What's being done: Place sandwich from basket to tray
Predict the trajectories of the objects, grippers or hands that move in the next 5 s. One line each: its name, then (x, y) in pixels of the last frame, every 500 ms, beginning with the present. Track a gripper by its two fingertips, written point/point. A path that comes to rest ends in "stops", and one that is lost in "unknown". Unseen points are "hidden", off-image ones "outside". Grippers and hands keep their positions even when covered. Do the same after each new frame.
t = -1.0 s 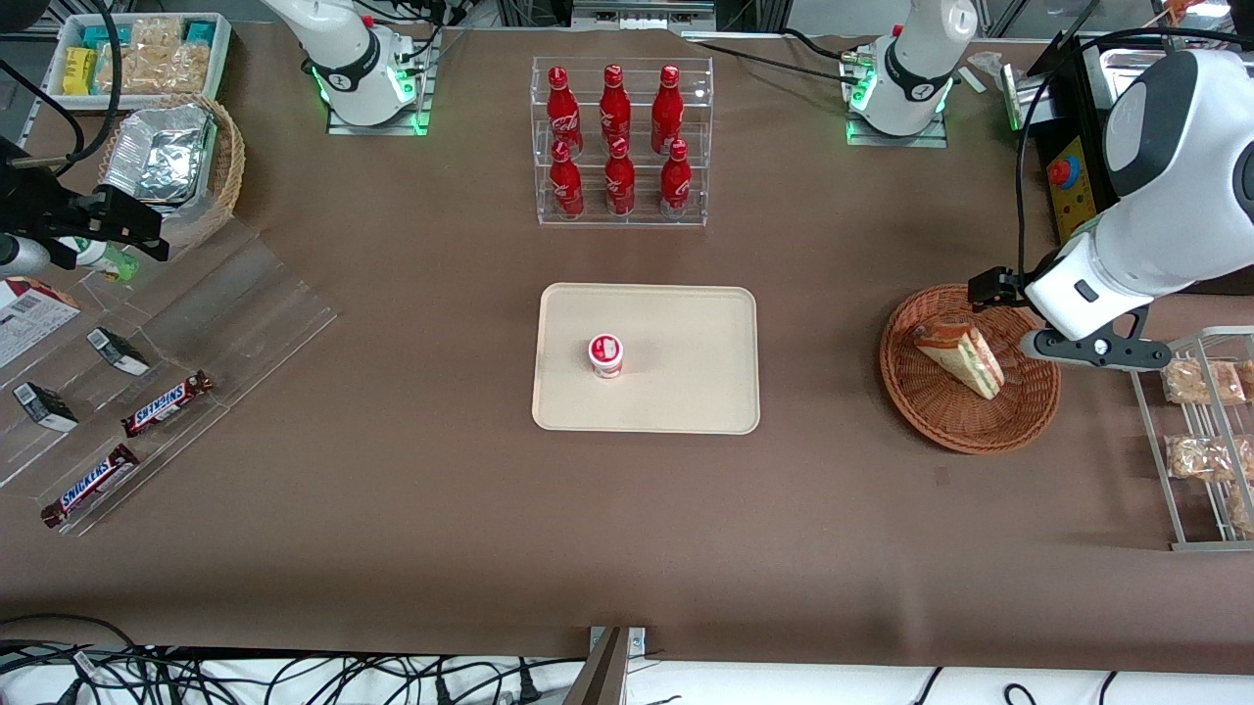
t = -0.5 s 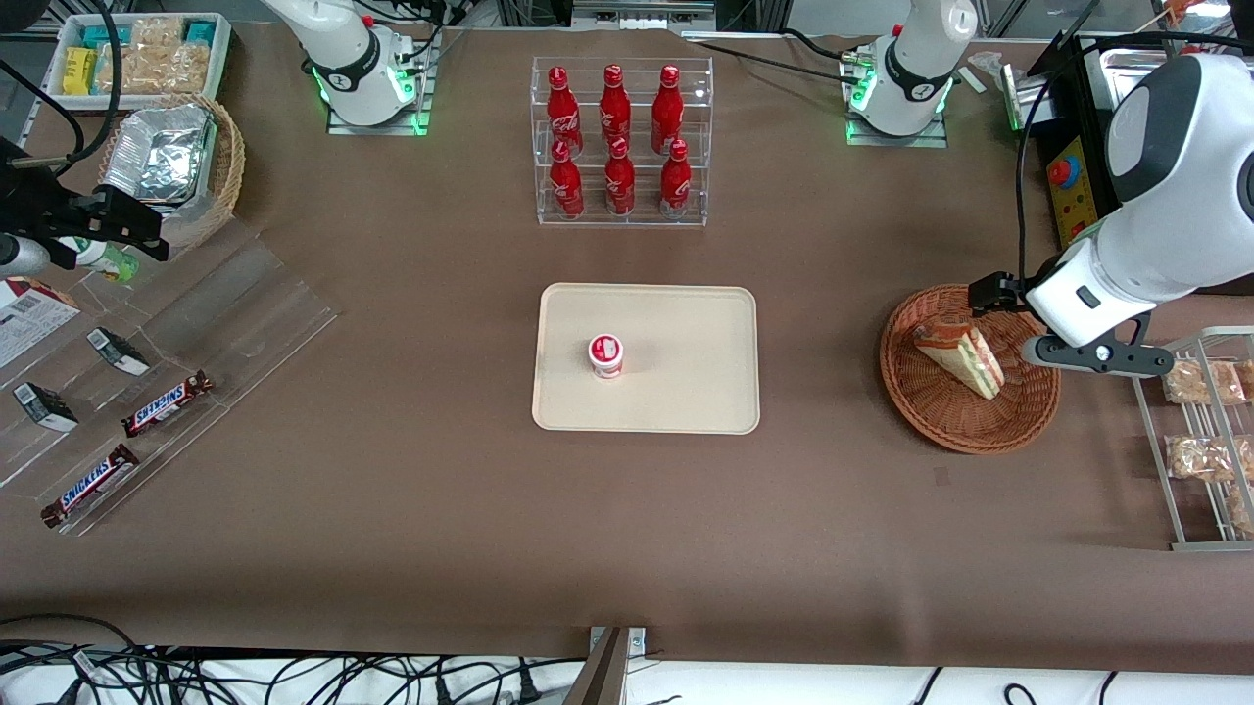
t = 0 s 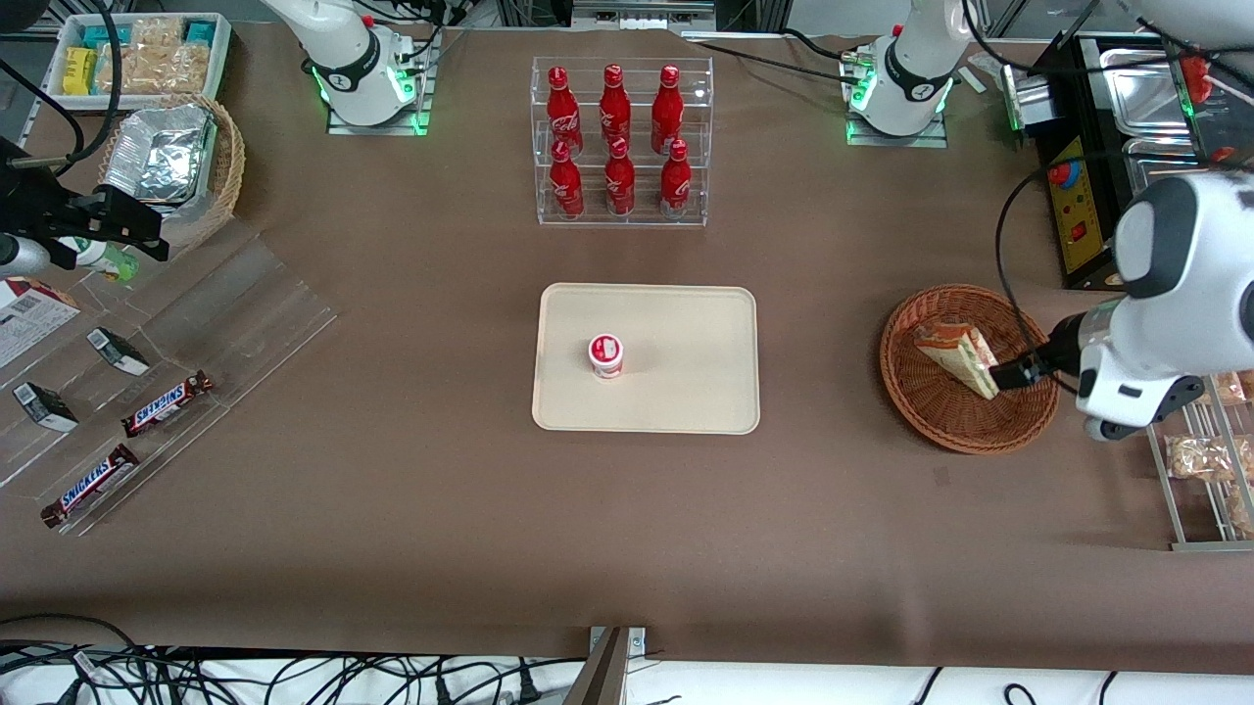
wrapped triangular sandwich: (960, 358) (960, 358) (960, 358) (960, 358) (960, 358) (938, 356) (865, 347) (791, 339) (723, 333) (703, 349) (698, 362)
gripper: (996, 373)/(1050, 342) (977, 395)/(1020, 359) (967, 376)/(1000, 336) (951, 364)/(981, 323) (950, 358)/(967, 334) (960, 347)/(978, 330) (918, 329)/(945, 318) (803, 296)/(831, 292) (710, 303)/(735, 301) (688, 321)/(712, 318) (684, 339)/(707, 336)

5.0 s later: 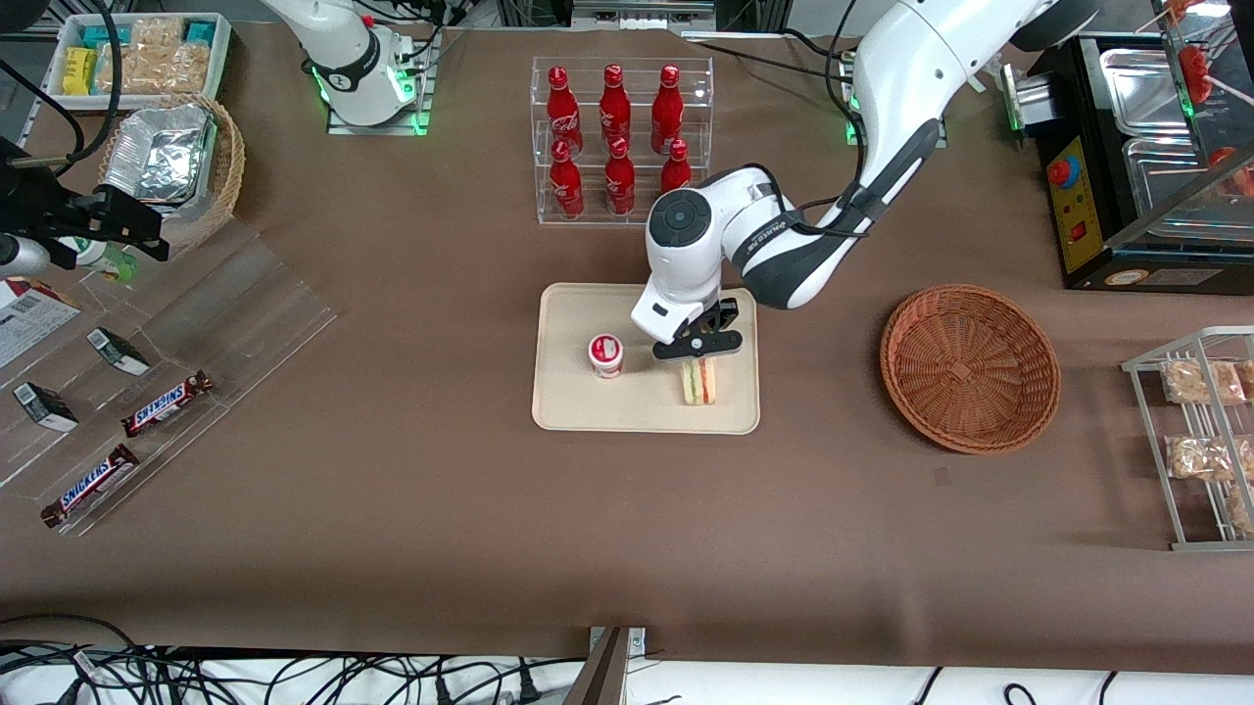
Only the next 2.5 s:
gripper: (684, 339)/(706, 336) (677, 342)/(709, 337) (669, 353)/(722, 343) (700, 362)/(758, 343) (763, 359)/(827, 339) (854, 348)/(926, 341)

